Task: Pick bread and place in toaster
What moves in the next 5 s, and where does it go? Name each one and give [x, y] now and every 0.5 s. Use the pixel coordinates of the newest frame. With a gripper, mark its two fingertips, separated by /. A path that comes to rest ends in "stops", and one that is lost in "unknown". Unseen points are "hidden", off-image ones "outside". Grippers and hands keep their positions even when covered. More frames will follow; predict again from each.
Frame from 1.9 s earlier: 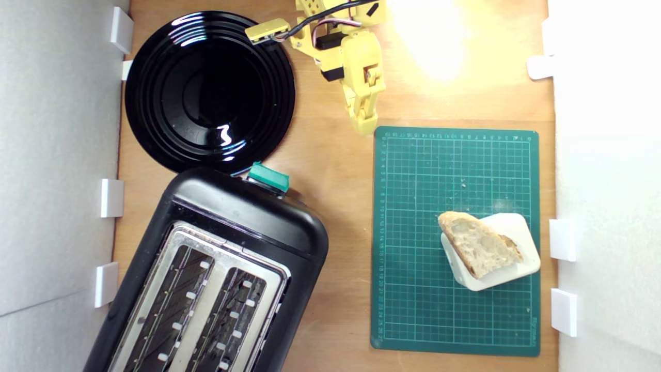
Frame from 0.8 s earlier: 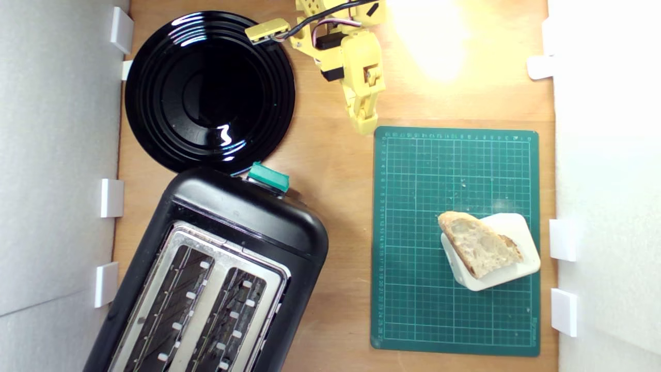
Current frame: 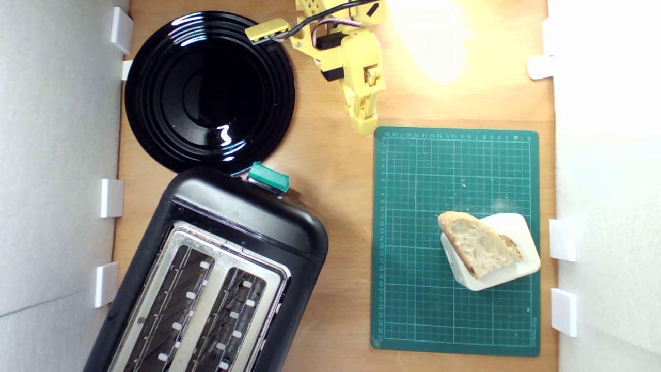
yellow robot gripper: [362, 130]/[368, 132] [362, 130]/[368, 132] [364, 130]/[369, 132] [368, 137]/[373, 139] [375, 153]/[380, 155] [377, 170]/[382, 172] [398, 164]/[404, 166] [417, 164]/[424, 166] [423, 167]/[430, 169] [417, 171]/[438, 175] [416, 182]/[441, 191]

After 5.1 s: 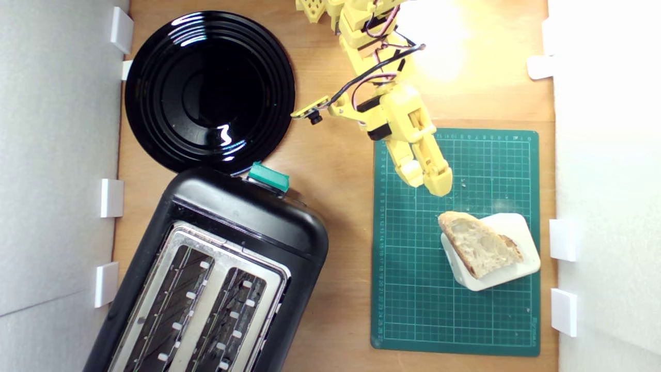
yellow robot gripper: [416, 185]/[441, 194] [423, 192]/[448, 202] [431, 199]/[455, 210] [433, 206]/[458, 216] [439, 210]/[465, 219] [439, 209]/[467, 217] [441, 212]/[469, 220] [437, 218]/[464, 226] [431, 224]/[458, 233] [437, 222]/[465, 232] [439, 222]/[468, 232]

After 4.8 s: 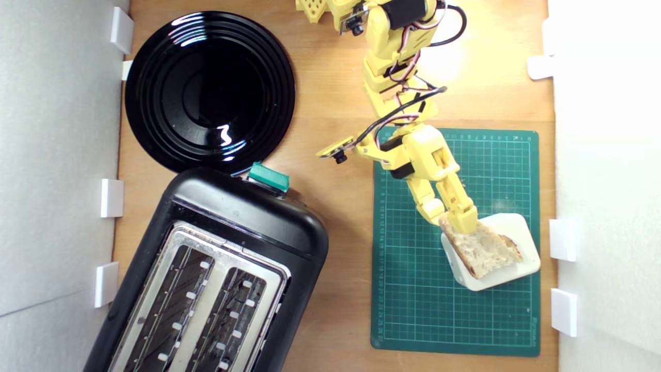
slice of bread: [479, 245] [479, 245] [480, 245] [483, 247] [486, 250] [485, 252] [515, 272] [538, 280] [537, 282] [517, 274] [474, 256]
yellow robot gripper: [438, 222]/[467, 233] [441, 221]/[469, 231] [444, 221]/[467, 229] [447, 223]/[466, 230] [451, 225]/[469, 232] [451, 226]/[470, 234] [471, 242]/[493, 245] [477, 246]/[502, 243] [472, 244]/[502, 240] [463, 231]/[495, 230] [437, 212]/[472, 212]

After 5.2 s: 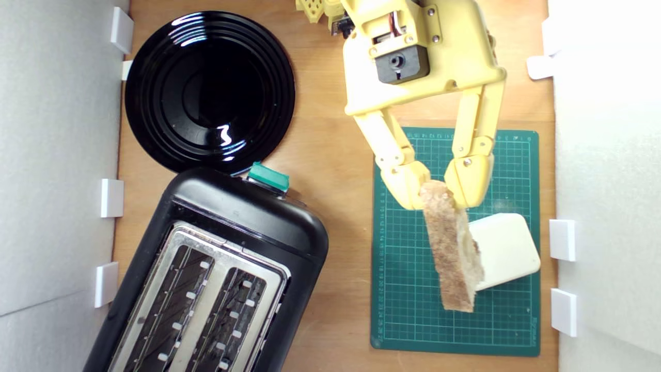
slice of bread: [451, 247] [403, 238] [356, 228] [308, 219] [268, 213] [216, 224] [200, 233] [191, 237] [185, 240] [181, 240] [176, 244]
yellow robot gripper: [422, 205]/[459, 204] [379, 190]/[418, 191] [336, 176]/[377, 179] [292, 161]/[336, 166] [258, 157]/[301, 167] [210, 172]/[250, 185] [194, 183]/[230, 196] [187, 193]/[221, 206] [179, 200]/[212, 213] [175, 200]/[208, 213] [170, 206]/[202, 219]

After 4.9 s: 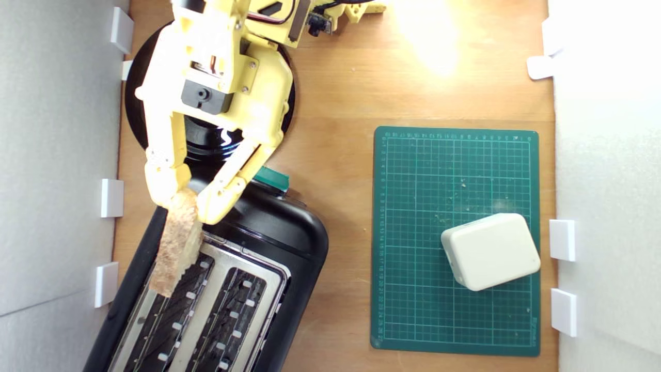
slice of bread: [177, 243] [174, 247] [175, 256] [179, 267] [181, 275] [181, 286] [182, 289] [183, 288] [186, 288] stops
yellow robot gripper: [170, 206]/[202, 218] [167, 209]/[199, 222] [168, 219]/[200, 232] [170, 232]/[202, 245] [171, 243]/[202, 256] [169, 256]/[198, 270] [171, 262]/[200, 275] [169, 256]/[199, 271] [177, 248]/[209, 263] [184, 231]/[222, 247] [258, 212]/[299, 222]

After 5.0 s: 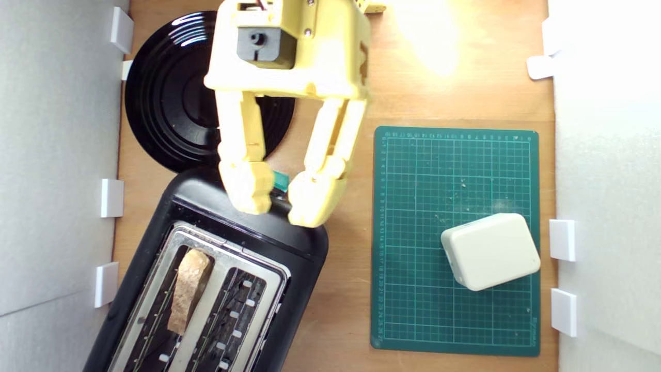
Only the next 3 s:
yellow robot gripper: [258, 212]/[299, 222] [372, 187]/[386, 188] [396, 161]/[407, 163] [394, 136]/[403, 138] [391, 129]/[397, 131] [386, 128]/[393, 130] [383, 129]/[389, 131]

